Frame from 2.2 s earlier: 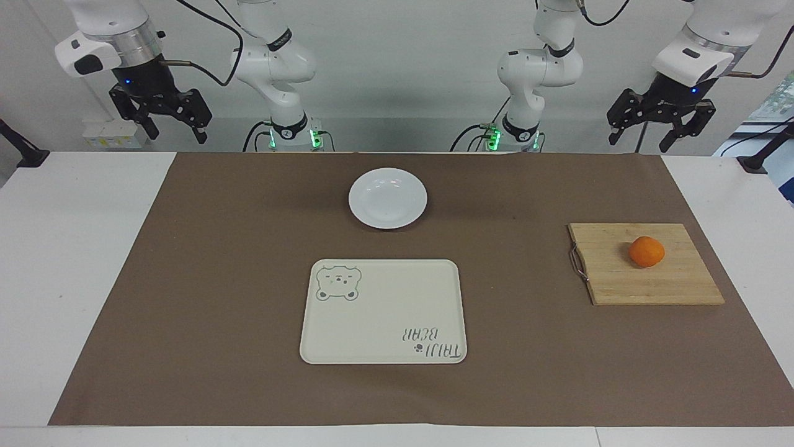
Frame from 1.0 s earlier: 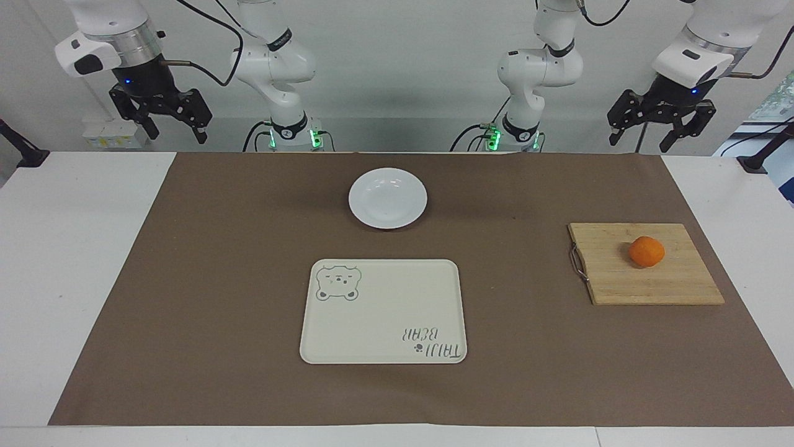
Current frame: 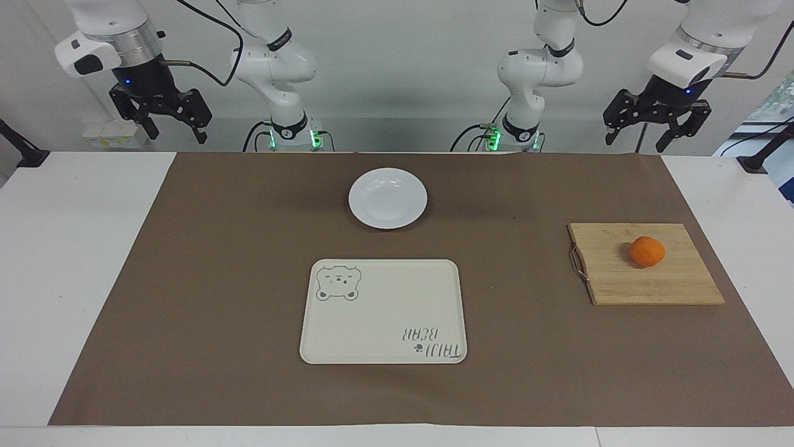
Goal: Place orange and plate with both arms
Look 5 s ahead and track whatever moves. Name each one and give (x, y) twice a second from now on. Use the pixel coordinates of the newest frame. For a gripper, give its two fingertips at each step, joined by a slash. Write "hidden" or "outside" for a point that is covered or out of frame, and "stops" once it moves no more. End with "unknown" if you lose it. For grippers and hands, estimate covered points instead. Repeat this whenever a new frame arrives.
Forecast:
orange: (646, 251) (646, 251) (646, 251) (646, 251) (646, 251) (646, 251) (646, 251) (646, 251) (629, 248) (566, 234) (485, 213)
robot's left gripper: (612, 142)/(659, 148) (612, 142)/(659, 148) (620, 143)/(667, 148) (632, 181)/(676, 186) (647, 214)/(688, 219) (632, 238)/(669, 241) (635, 251)/(669, 252) (630, 256)/(662, 255) (617, 253)/(647, 255) (546, 228)/(576, 238) (461, 208)/(489, 218)

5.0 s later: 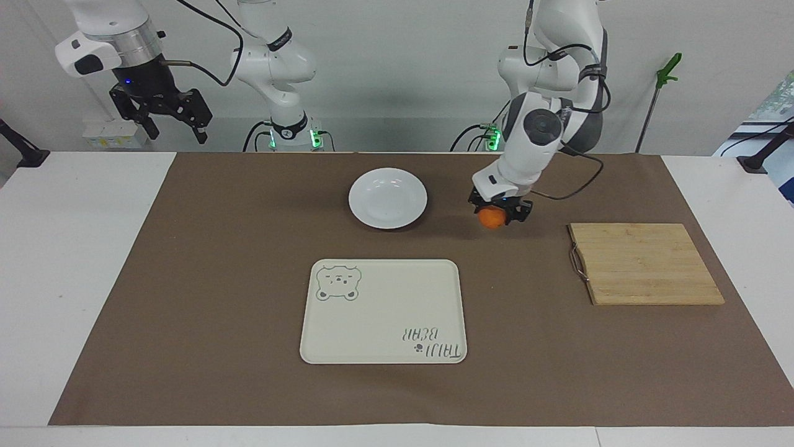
orange: (493, 216) (404, 184) (389, 190) stops
robot's left gripper: (469, 211)/(497, 221) (389, 182)/(414, 192) (370, 189)/(394, 199) (374, 195)/(404, 205) (423, 194)/(459, 204) (519, 182)/(564, 192) (599, 159)/(646, 168) (619, 143)/(666, 151) (611, 134)/(657, 140) stops
robot's right gripper: (157, 136)/(202, 141) (157, 136)/(202, 141) (157, 136)/(202, 141) (157, 136)/(202, 141) (157, 136)/(202, 140) (168, 139)/(215, 137) (202, 166)/(243, 159) (247, 188)/(280, 178) (281, 204)/(309, 193) (312, 211)/(334, 199) (328, 213)/(346, 201)

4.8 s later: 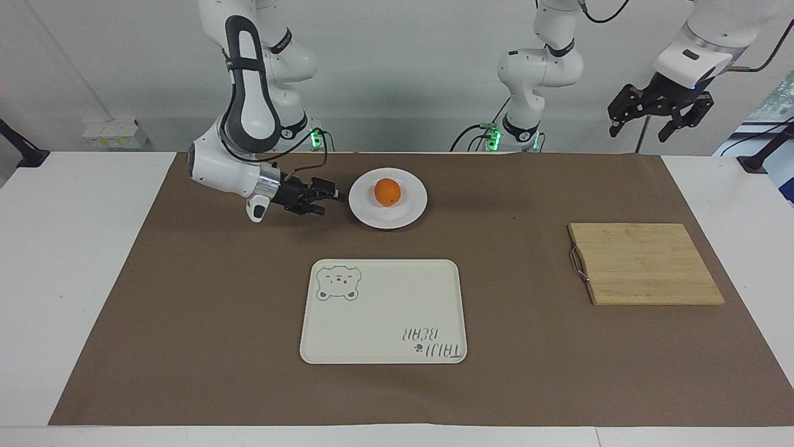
orange: (387, 191) (387, 191) (387, 191) (387, 191) (389, 191) (393, 191) (398, 194) (411, 208) (416, 210) (409, 206) (404, 239)
white plate: (387, 197) (387, 197) (387, 197) (387, 197) (390, 197) (393, 197) (395, 197) (398, 199) (400, 207) (396, 218) (386, 240)
robot's right gripper: (324, 212)/(343, 200) (340, 213)/(358, 200) (347, 208)/(365, 197) (350, 205)/(366, 194) (356, 202)/(365, 197) (360, 200)/(364, 198) (364, 198)/(365, 197) (366, 202)/(367, 201) (368, 205)/(369, 204) (363, 210)/(364, 209) (349, 232)/(350, 231)

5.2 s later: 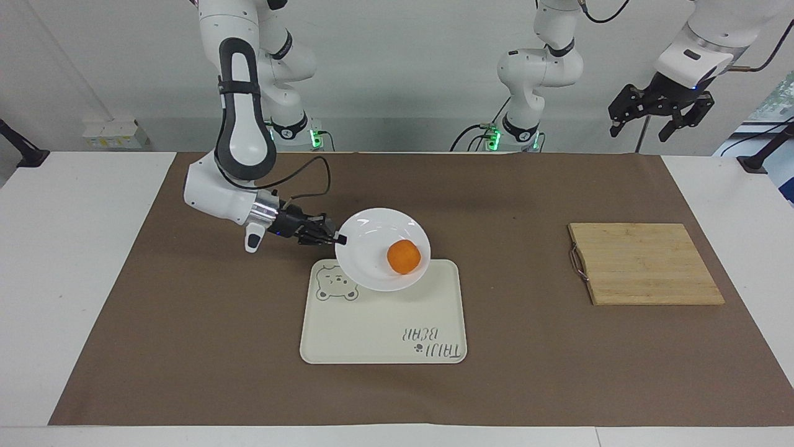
orange: (403, 257) (399, 283) (404, 292) (412, 298) (414, 297) (409, 292) (402, 290) stops
white plate: (382, 250) (378, 279) (382, 295) (389, 299) (392, 301) (388, 300) stops
robot's right gripper: (344, 245)/(345, 244) (337, 271)/(338, 271) (345, 288)/(346, 287) (350, 288)/(351, 287) (355, 290)/(356, 289) (342, 292)/(350, 289) (311, 300)/(338, 289) (276, 288)/(310, 278) (252, 250)/(291, 245) (223, 207)/(261, 212) (192, 189)/(229, 197)

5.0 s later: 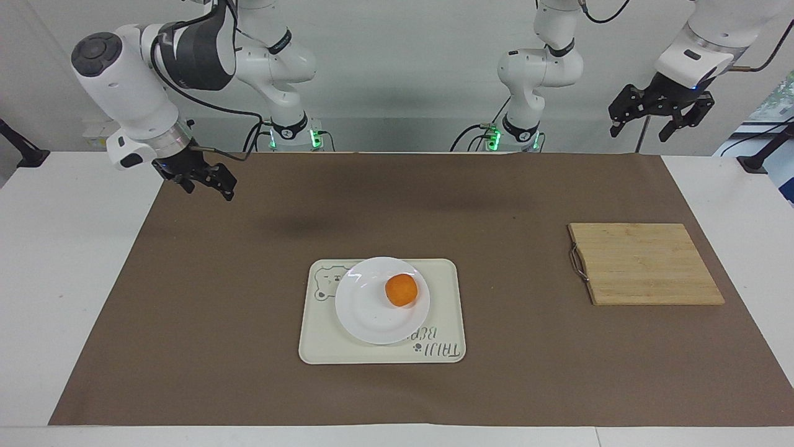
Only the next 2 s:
robot's right gripper: (194, 191)/(230, 198) (181, 166)/(222, 172) (163, 139)/(207, 144) stops

